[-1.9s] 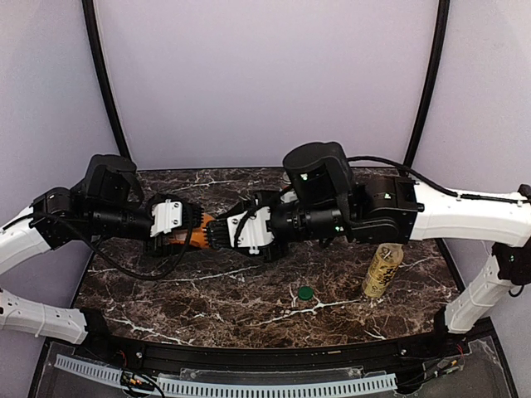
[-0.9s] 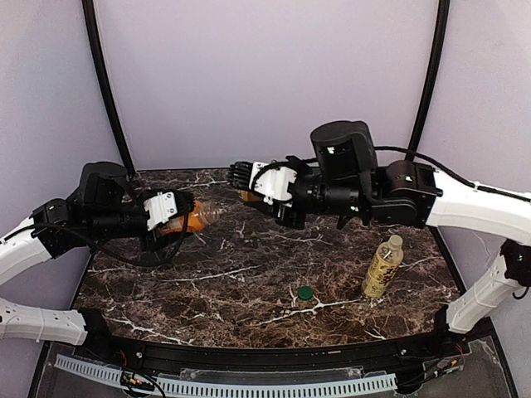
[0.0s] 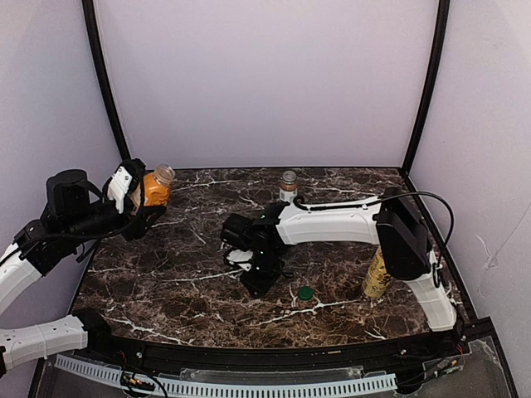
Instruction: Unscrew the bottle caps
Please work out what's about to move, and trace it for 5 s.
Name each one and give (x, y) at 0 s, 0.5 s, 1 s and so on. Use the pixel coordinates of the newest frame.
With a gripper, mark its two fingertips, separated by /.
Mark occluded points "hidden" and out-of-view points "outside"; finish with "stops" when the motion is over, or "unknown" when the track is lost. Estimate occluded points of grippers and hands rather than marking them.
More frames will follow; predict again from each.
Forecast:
orange bottle: (154, 188) (157, 192) (162, 193) (163, 193) (174, 193) (233, 188) (244, 216) (251, 214) stops
robot's left gripper: (149, 191)/(164, 208) (154, 194)/(168, 211) (172, 194)/(177, 214) (174, 194)/(179, 214) (174, 190)/(180, 217) (165, 190)/(179, 221) (162, 189)/(178, 220) (162, 189)/(178, 220) (163, 190)/(179, 221) (162, 190)/(178, 222) (162, 195)/(177, 229)
robot's right gripper: (256, 296)/(263, 287) (238, 283)/(258, 257) (176, 161)/(192, 126) (161, 180)/(167, 162) (163, 177)/(167, 165) (227, 171)/(236, 160) (233, 208)/(240, 200) (242, 205)/(250, 197) (239, 211)/(255, 197) (234, 162)/(252, 147) (324, 205)/(355, 202)

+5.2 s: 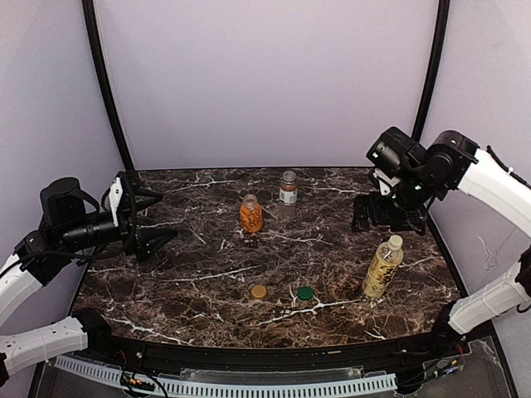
yellow-labelled bottle: (382, 268) (385, 270) (385, 268) (385, 272) (381, 271) (379, 272) (371, 268) (277, 224) (188, 195) (173, 207) (170, 198)
pale yellow cap: (396, 241) (401, 247) (401, 242) (404, 250) hidden hidden hidden hidden hidden hidden (203, 167)
robot's left gripper: (162, 196)/(176, 232) (164, 203)/(177, 239) (163, 202)/(177, 238) (164, 203)/(178, 238) (164, 203)/(178, 238) (164, 202)/(178, 238) (164, 202)/(178, 238) (167, 209)/(179, 245) (163, 199)/(175, 238) (170, 208)/(176, 231) (164, 204)/(170, 224)
robot's right gripper: (353, 228)/(391, 228) (366, 229)/(404, 229) (373, 238)/(408, 238) (373, 249)/(409, 249) (372, 258)/(408, 256) (369, 259)/(399, 257) (372, 260)/(393, 258) (264, 185)/(281, 185) (190, 193)/(203, 191) (183, 196)/(195, 194) (191, 190)/(210, 185)

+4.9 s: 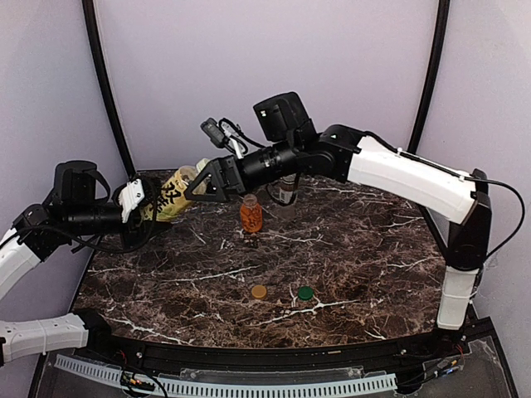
yellow-labelled bottle: (169, 199) (169, 193) (165, 187) (167, 200) (168, 226) (171, 231) (170, 203) (166, 182) (166, 185) (170, 216) (173, 243)
pale yellow cap: (203, 166) (202, 170) (202, 168) (201, 182) (201, 207) (204, 219) (199, 187) (201, 171) (203, 174) (204, 181) hidden
robot's left gripper: (165, 205)/(171, 225) (153, 189)/(162, 209) (149, 182)/(158, 202) (150, 182)/(158, 202) (165, 230)/(167, 251) (170, 240)/(169, 261) (163, 200)/(170, 219) (149, 172)/(159, 190) (150, 172)/(159, 190) (165, 219)/(169, 240) (170, 242)/(170, 263)
robot's right gripper: (186, 195)/(206, 190) (199, 169)/(217, 170) (191, 167)/(203, 169) (196, 169)/(202, 170) (197, 218)/(198, 206) (204, 248)/(194, 204) (190, 195)/(213, 159) (192, 171)/(212, 169) (198, 171)/(203, 171) (201, 223)/(202, 210) (209, 253)/(204, 239)

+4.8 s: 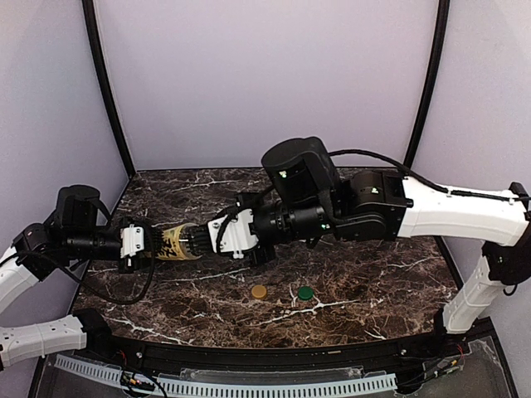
yellow-labelled bottle: (172, 243) (175, 244) (170, 202) (166, 183) (165, 181) (164, 181) (167, 186) (169, 235) (177, 257) (173, 218) (168, 183)
pale yellow cap: hidden (205, 237) (196, 189) (198, 164) (200, 166) (199, 167) (200, 173) hidden (209, 255) (199, 206) (195, 164)
robot's left gripper: (169, 237)/(170, 258) (170, 243)/(170, 264) (160, 202)/(167, 222) (148, 172)/(159, 189) (150, 172)/(160, 190) (151, 173)/(161, 190) (152, 175)/(162, 193) (169, 237)/(170, 257) (170, 254)/(169, 274) (165, 216)/(169, 236) (152, 179)/(161, 195)
robot's right gripper: (206, 247)/(203, 233) (215, 261)/(201, 227) (197, 202)/(220, 149) (186, 154)/(211, 148) (189, 163)/(206, 159) (192, 172)/(205, 169) (194, 171)/(203, 169) (201, 241)/(199, 224) (212, 262)/(203, 247) (210, 235)/(218, 173) (181, 161)/(214, 151)

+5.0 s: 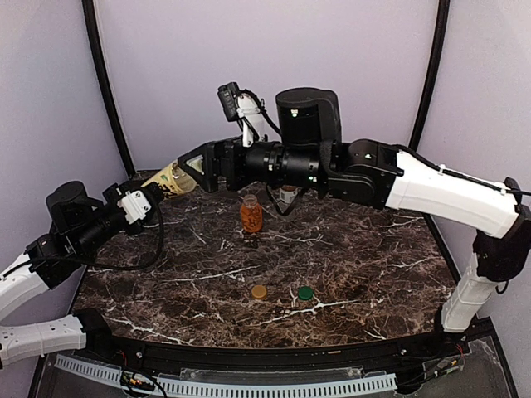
yellow-labelled bottle: (168, 182) (167, 183) (175, 208) (178, 238) (181, 245) (182, 240) (178, 217) (171, 202) (166, 195) (172, 224) (175, 245)
pale yellow cap: (195, 164) (201, 170) (208, 199) hidden (217, 250) (214, 239) (207, 209) (202, 190) (199, 182) (207, 218) (215, 254)
robot's left gripper: (152, 179)/(161, 195) (151, 176)/(161, 192) (159, 190)/(167, 207) (173, 232)/(174, 251) (175, 237)/(175, 257) (173, 238)/(174, 257) (164, 208)/(169, 226) (154, 187)/(162, 204) (150, 186)/(159, 203) (156, 203)/(162, 221) (168, 238)/(169, 258)
robot's right gripper: (181, 161)/(214, 151) (193, 162)/(205, 160) (198, 183)/(205, 176) (212, 243)/(210, 227) (219, 256)/(213, 243) (225, 263)/(211, 237) (211, 199)/(238, 140) (190, 170)/(224, 166) (187, 175)/(199, 176) (196, 207)/(202, 201) (212, 255)/(210, 240)

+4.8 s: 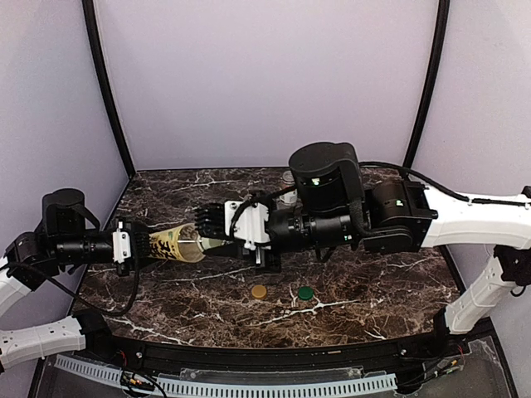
yellow-labelled bottle: (174, 244) (175, 248) (176, 252) (176, 233) (173, 205) (168, 207) (192, 209) (240, 211) (287, 213) (306, 216) (307, 214)
pale yellow cap: (211, 242) (224, 279) (237, 316) (254, 335) (267, 335) stops
robot's left gripper: (166, 233)/(167, 253) (171, 243)/(171, 263) (167, 250)/(166, 269) (163, 226)/(167, 244) (160, 211)/(167, 228) (167, 217)/(171, 234) (167, 216)/(170, 234) (145, 214)/(165, 246) (116, 225)/(144, 235) (112, 223)/(141, 231) (117, 224)/(144, 233)
robot's right gripper: (207, 248)/(207, 233) (218, 262)/(212, 249) (229, 258)/(209, 222) (227, 236)/(230, 180) (251, 202)/(277, 170) (191, 189)/(206, 160) (177, 178)/(182, 167) (275, 164)/(286, 158) (296, 187)/(306, 183) (299, 191)/(308, 187) (287, 190)/(317, 175)

